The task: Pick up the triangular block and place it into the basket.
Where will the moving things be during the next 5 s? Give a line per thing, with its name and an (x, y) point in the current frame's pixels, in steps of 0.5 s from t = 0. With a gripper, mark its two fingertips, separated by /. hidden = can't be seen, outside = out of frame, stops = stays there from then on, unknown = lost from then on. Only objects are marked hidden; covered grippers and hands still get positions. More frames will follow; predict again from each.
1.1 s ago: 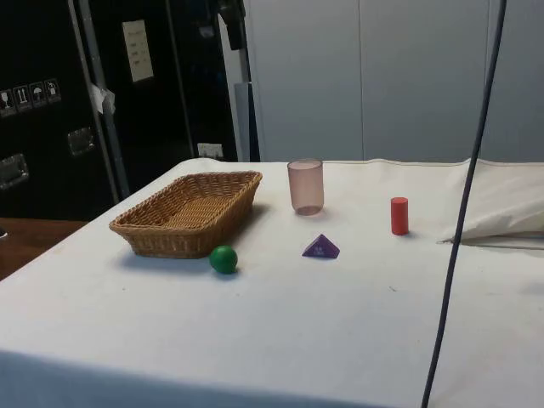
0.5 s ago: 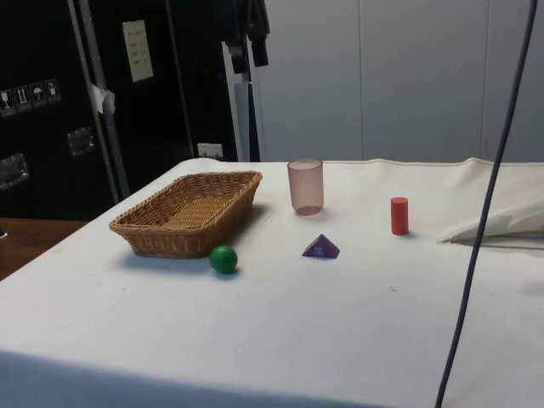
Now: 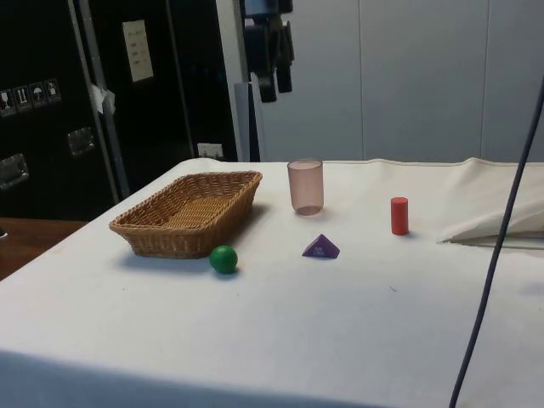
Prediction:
purple triangular block: (321, 248) (321, 248) (321, 248) (321, 248) (321, 248) (321, 248) (321, 248) (319, 246) (308, 238) (292, 225) (269, 207)
black robot gripper: (285, 91)/(269, 101) (302, 121)/(288, 134) (315, 148)/(300, 164) (321, 173)/(305, 192) (325, 198)/(307, 220) (326, 219)/(308, 240) (324, 234)/(310, 248) (320, 244)/(310, 252) (310, 235)/(301, 243) (294, 223)/(285, 230) (270, 204)/(262, 211)

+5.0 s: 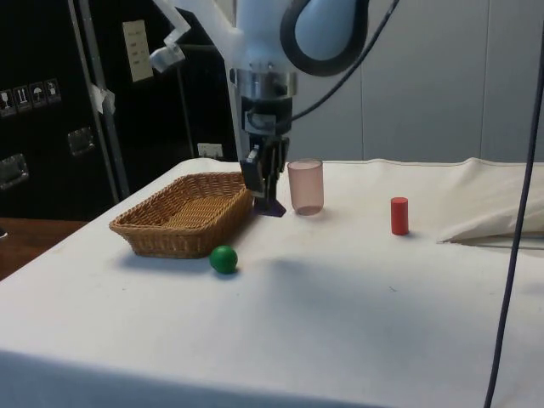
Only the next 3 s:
purple triangular block: (269, 207) (249, 189) (228, 172) (209, 168) (196, 184) (196, 203) (201, 204)
black robot gripper: (270, 204)/(262, 211) (251, 186)/(241, 193) (231, 168)/(221, 175) (212, 166)/(201, 171) (200, 182)/(188, 187) (199, 200)/(187, 206) (203, 196)/(182, 211)

